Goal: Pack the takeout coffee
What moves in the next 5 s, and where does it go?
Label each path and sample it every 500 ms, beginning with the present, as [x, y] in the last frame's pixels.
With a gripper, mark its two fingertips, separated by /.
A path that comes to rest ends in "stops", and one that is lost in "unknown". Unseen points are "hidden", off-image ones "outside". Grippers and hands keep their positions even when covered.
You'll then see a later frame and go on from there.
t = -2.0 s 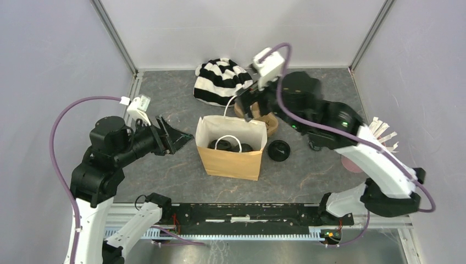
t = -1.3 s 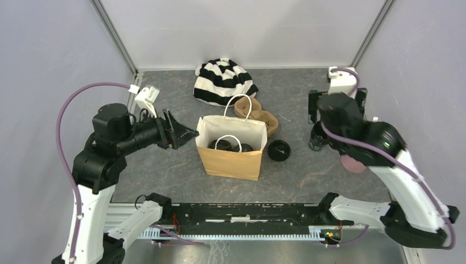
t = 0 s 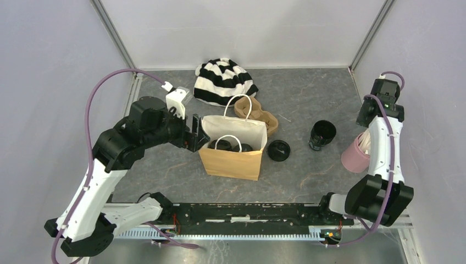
white wrapped straw: [368, 141] [368, 141] [368, 141] [368, 141] [368, 141] [368, 140] [367, 139] [368, 138] [368, 137] [371, 125] [367, 110]
robot's right gripper: [363, 124]/[370, 126] [366, 123]/[373, 126] [366, 126]/[373, 129] [366, 126]/[372, 128] [368, 127]/[376, 130] [369, 126]/[374, 128] [371, 127]/[371, 127] [372, 125]/[372, 125] [373, 125]/[373, 125] [386, 120]/[386, 120] [385, 92]/[385, 92]

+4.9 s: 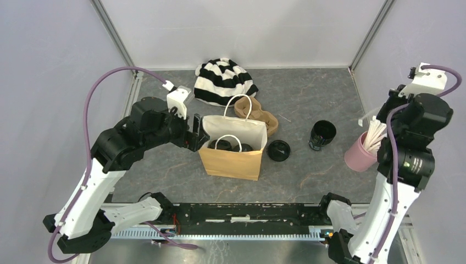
white wrapped straw: [375, 112] [312, 97] [267, 93] [250, 107] [236, 121] [234, 135] [225, 137] stops
robot's left gripper: [190, 127]/[209, 136] [189, 126]/[207, 135] [187, 123]/[206, 131] [181, 121]/[201, 129] [182, 120]/[202, 128] [180, 120]/[200, 127] [179, 120]/[200, 127] [181, 121]/[201, 129] [183, 126]/[204, 137] stops
robot's right gripper: [391, 98]/[391, 98] [339, 65]/[339, 65] [267, 79]/[267, 79] [234, 89]/[234, 89] [231, 106]/[231, 106] [233, 124]/[233, 124] [235, 115]/[250, 104] [334, 111]/[352, 114] [368, 124]/[380, 128] [365, 130]/[373, 132] [366, 128]/[372, 129]

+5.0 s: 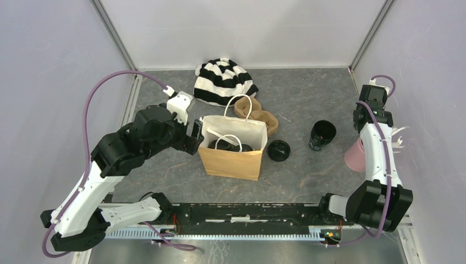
white wrapped straw: hidden hidden hidden [366, 124] [350, 77] [310, 71] [267, 93] [231, 118] [233, 131] [225, 137] [224, 138]
robot's left gripper: [182, 126]/[203, 137] [181, 126]/[202, 136] [181, 126]/[201, 136] [181, 124]/[201, 134] [182, 121]/[202, 132] [182, 121]/[203, 131] [186, 121]/[206, 131] [182, 121]/[203, 130] stops
robot's right gripper: [366, 128]/[372, 129] [368, 130]/[372, 131] [371, 131]/[371, 131] [376, 116]/[376, 116] [377, 64]/[377, 64] [330, 55]/[330, 55] [261, 83]/[261, 83] [233, 101]/[233, 101] [227, 111]/[227, 111] [227, 128]/[227, 128] [225, 116]/[239, 101]

